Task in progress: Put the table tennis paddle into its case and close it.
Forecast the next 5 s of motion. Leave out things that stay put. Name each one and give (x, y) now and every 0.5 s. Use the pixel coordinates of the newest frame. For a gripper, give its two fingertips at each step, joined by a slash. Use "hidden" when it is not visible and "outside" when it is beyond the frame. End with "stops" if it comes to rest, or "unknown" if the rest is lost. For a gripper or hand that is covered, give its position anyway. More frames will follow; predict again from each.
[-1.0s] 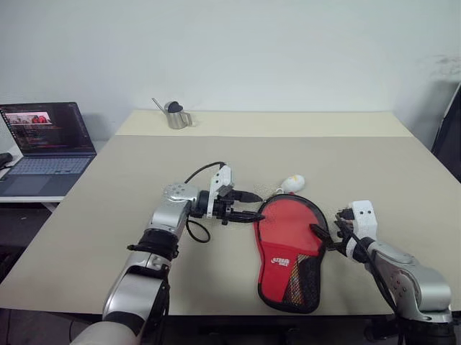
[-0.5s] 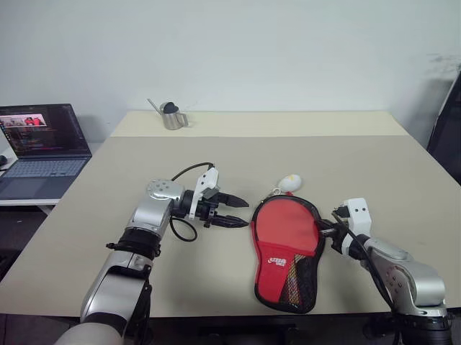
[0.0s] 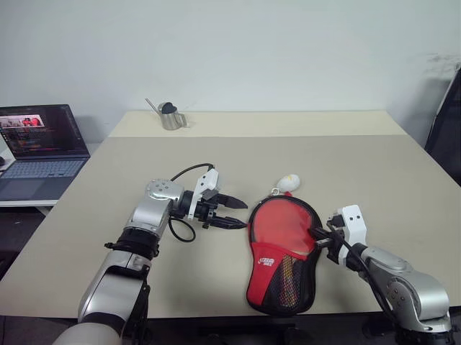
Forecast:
red and black paddle case: (284, 254) (285, 254) (287, 254) (287, 254) (287, 254) (287, 254) (285, 252) (285, 252) (287, 252) (294, 252) (306, 255)
white zipper charm: (290, 183) (290, 183) (290, 183) (290, 183) (290, 183) (290, 183) (287, 183) (287, 182) (292, 178) (314, 187) (356, 219)
left gripper: (249, 207)/(247, 226) (251, 208)/(249, 227) (258, 209)/(258, 229) (271, 212)/(273, 236) (283, 216)/(289, 244) (283, 218)/(290, 247) (273, 218)/(279, 247) (272, 218)/(279, 247) (276, 218)/(282, 246) (282, 220)/(289, 248) (293, 221)/(302, 249)
right gripper: (308, 230)/(313, 229) (312, 229)/(316, 228) (321, 216)/(328, 217) (325, 199)/(341, 197) (329, 182)/(355, 176) (311, 168)/(335, 168) (277, 166)/(297, 165) (276, 184)/(292, 175) (286, 182)/(293, 174) (310, 194)/(314, 184) (353, 222)/(362, 212)

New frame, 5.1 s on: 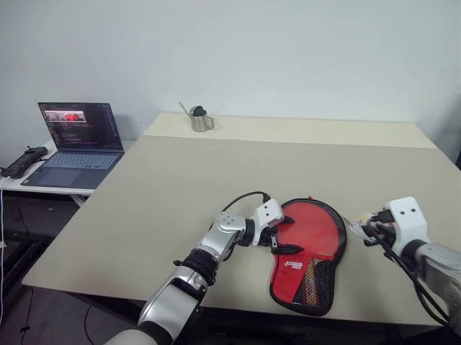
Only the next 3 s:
red and black paddle case: (308, 255) (313, 261) (315, 262) (318, 265) (319, 266) (315, 264) (312, 262)
white zipper charm: (364, 225) (372, 280) (353, 326) (341, 334) hidden (330, 340) hidden
left gripper: (295, 221)/(304, 249) (304, 221)/(313, 249) (307, 223)/(317, 252) (312, 225)/(322, 253) (312, 222)/(322, 250) (297, 201)/(307, 229) (261, 167)/(274, 193)
right gripper: (362, 227)/(372, 218) (370, 283)/(388, 272) (351, 335)/(365, 323) (339, 342)/(354, 330) (351, 321)/(373, 313) (370, 223)/(391, 208) (382, 207)/(400, 196)

